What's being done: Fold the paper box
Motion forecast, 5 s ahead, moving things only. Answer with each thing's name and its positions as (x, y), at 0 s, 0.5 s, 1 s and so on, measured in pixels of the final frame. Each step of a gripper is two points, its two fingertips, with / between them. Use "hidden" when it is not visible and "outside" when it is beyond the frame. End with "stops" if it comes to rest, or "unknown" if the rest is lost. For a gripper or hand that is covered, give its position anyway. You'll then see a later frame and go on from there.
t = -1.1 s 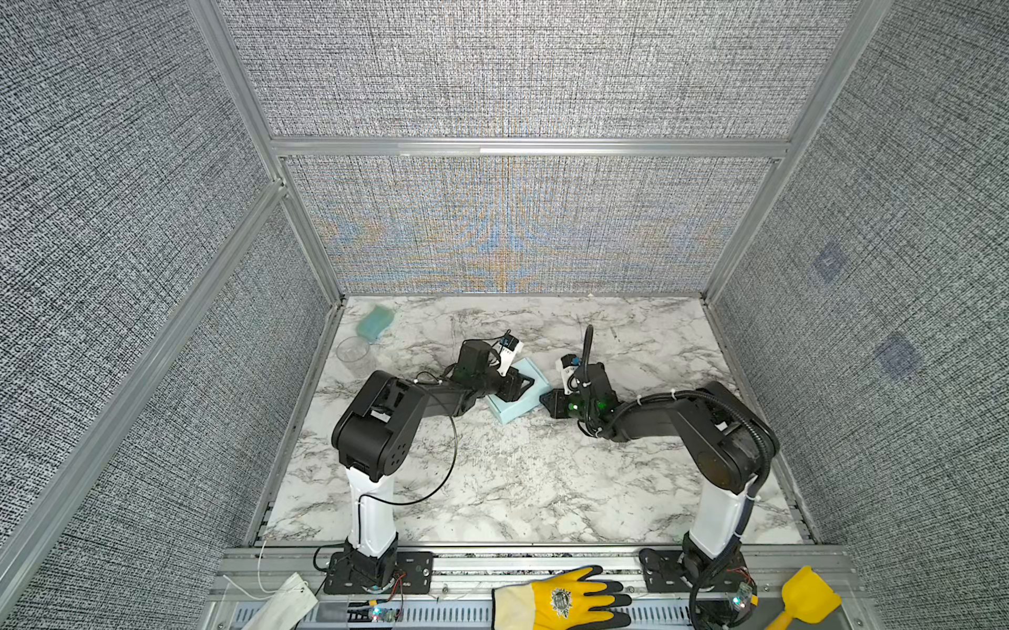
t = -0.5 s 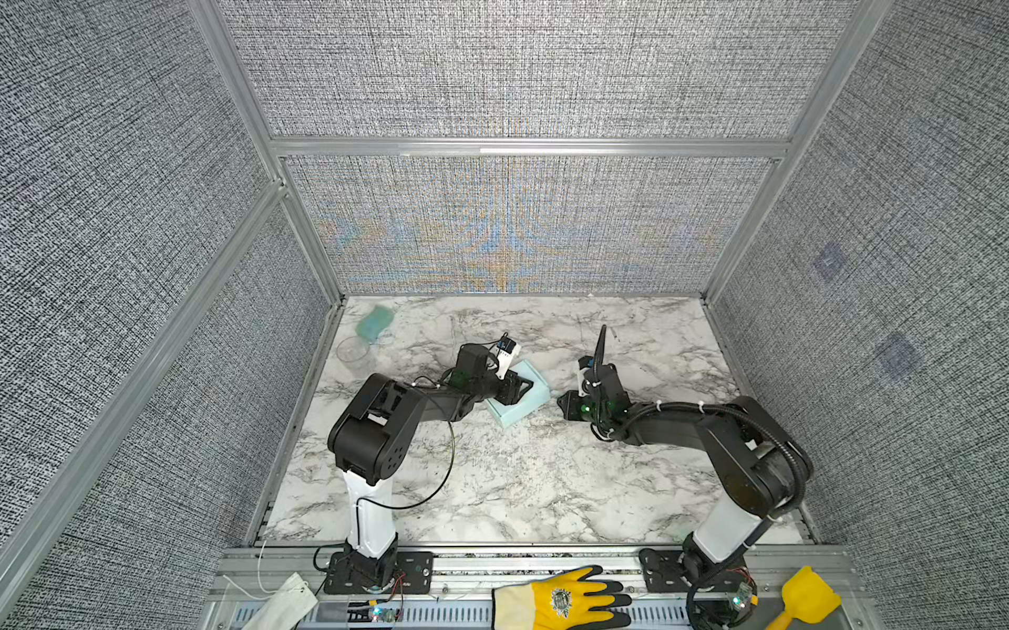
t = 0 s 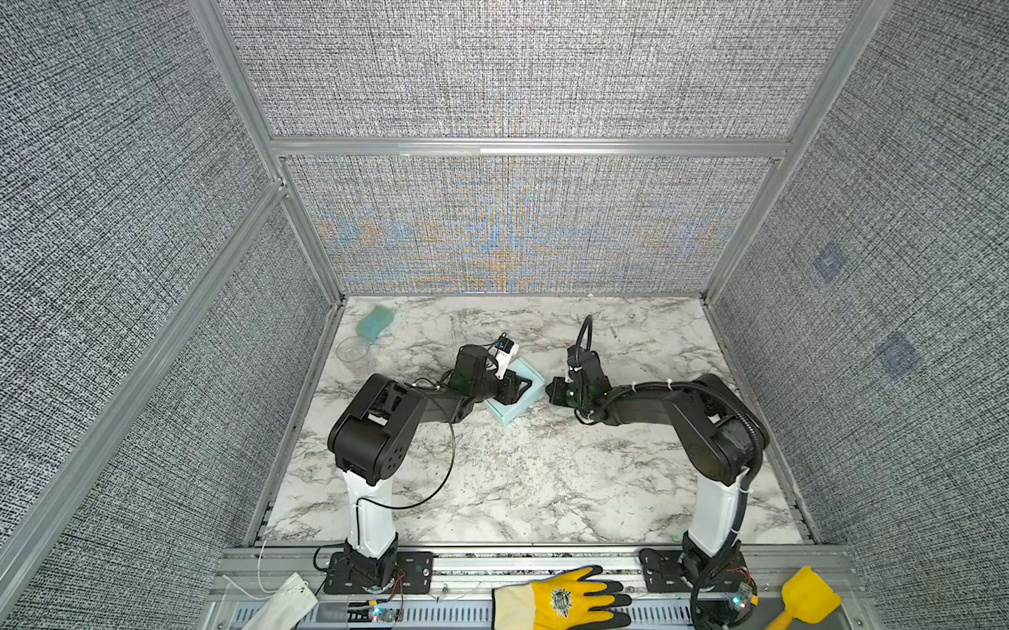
robot's left gripper: (516, 378)/(531, 385) (518, 379)/(533, 387) (507, 369)/(527, 375) (489, 377)/(511, 379) (485, 377)/(507, 379) (476, 359)/(504, 358) (465, 374)/(492, 370) (483, 373)/(506, 370) (490, 368)/(512, 364) (475, 365)/(502, 360) (467, 385)/(492, 379)
robot's right gripper: (546, 390)/(550, 390) (551, 400)/(556, 401) (538, 416)/(543, 418) (521, 420)/(525, 422) (509, 415)/(512, 417) (547, 392)/(551, 393) (548, 394)/(553, 396) (538, 385)/(543, 387) (536, 365)/(541, 368) (560, 380)/(565, 383) (532, 402)/(537, 404)

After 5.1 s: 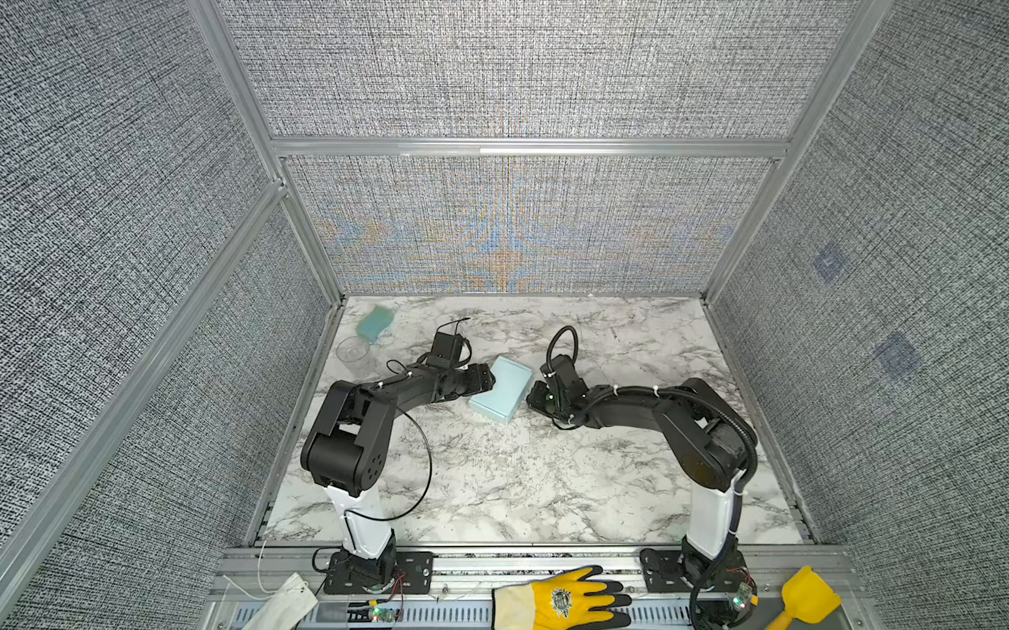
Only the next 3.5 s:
light blue paper box: (501, 389) (509, 379) (514, 372) stops
robot's left gripper: (470, 387)/(495, 380) (493, 374)/(516, 367) (475, 342)/(505, 336) (413, 318)/(455, 312) (351, 376)/(393, 363) (352, 395)/(392, 384) (362, 393)/(402, 387) (362, 385)/(402, 381)
robot's right gripper: (528, 398)/(534, 400) (533, 367)/(538, 371) (562, 333)/(571, 337) (615, 333)/(652, 334) (651, 369)/(692, 373) (655, 384)/(693, 389) (659, 393)/(695, 400) (653, 372)/(692, 377)

